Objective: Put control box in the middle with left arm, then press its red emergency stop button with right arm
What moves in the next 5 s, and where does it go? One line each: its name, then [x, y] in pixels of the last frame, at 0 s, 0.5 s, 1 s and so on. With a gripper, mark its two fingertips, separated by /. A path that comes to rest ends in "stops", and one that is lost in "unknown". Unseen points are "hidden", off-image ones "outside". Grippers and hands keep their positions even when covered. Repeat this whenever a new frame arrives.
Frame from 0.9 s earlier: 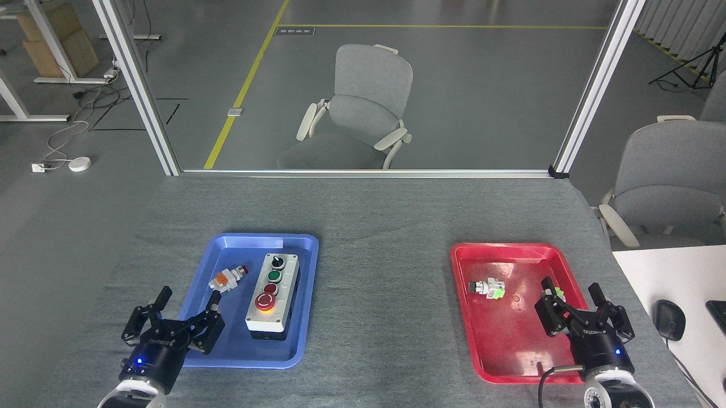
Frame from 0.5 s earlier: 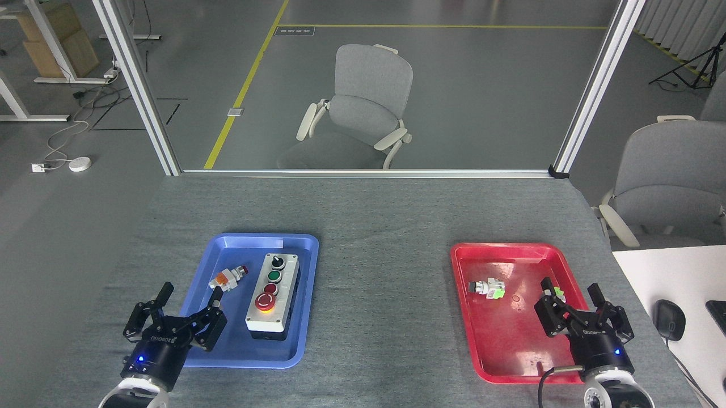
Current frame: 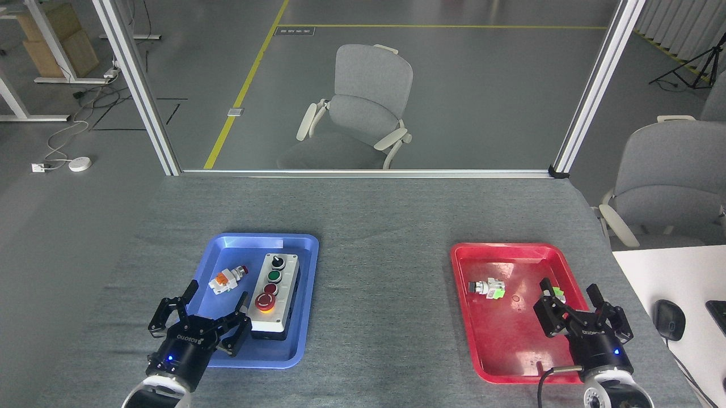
grey control box with buttons: [273, 296] [273, 296] [273, 296] [273, 296] [273, 296] [271, 292] [285, 278] [360, 280] [382, 298] [393, 312] [399, 323]
robot's left gripper: [197, 281]/[243, 291] [209, 288]/[255, 296] [239, 308]/[282, 313] [240, 305]/[283, 307] [242, 306]/[284, 307] [255, 300]/[271, 300] [269, 284]/[275, 284] [357, 286]/[359, 286] [372, 305]/[374, 305] [381, 318]/[401, 323] [373, 325]/[416, 339]

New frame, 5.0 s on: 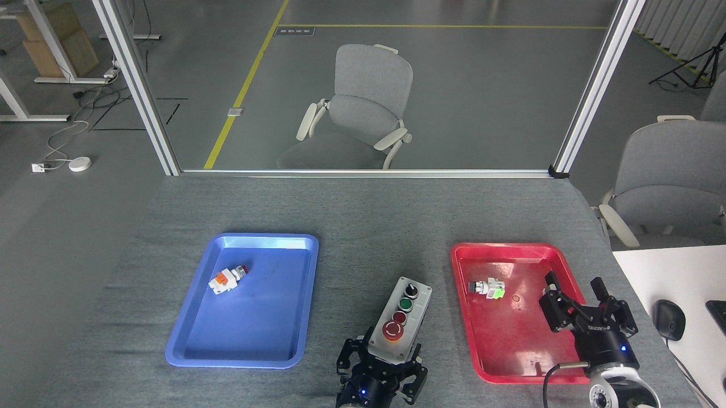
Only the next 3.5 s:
robot's left gripper: [372, 326]/[415, 340] [282, 322]/[329, 330] [196, 300]/[245, 302] [156, 280]/[205, 278] [144, 273]/[193, 272] [166, 289]/[213, 287] [180, 300]/[225, 299] [185, 302]/[229, 301]
robot's right gripper: [589, 275]/[551, 271] [496, 244]/[496, 244] [375, 284]/[375, 284] [363, 314]/[363, 314] [371, 322]/[364, 326] [451, 262]/[420, 267] [531, 281]/[489, 280] [548, 293]/[504, 292]

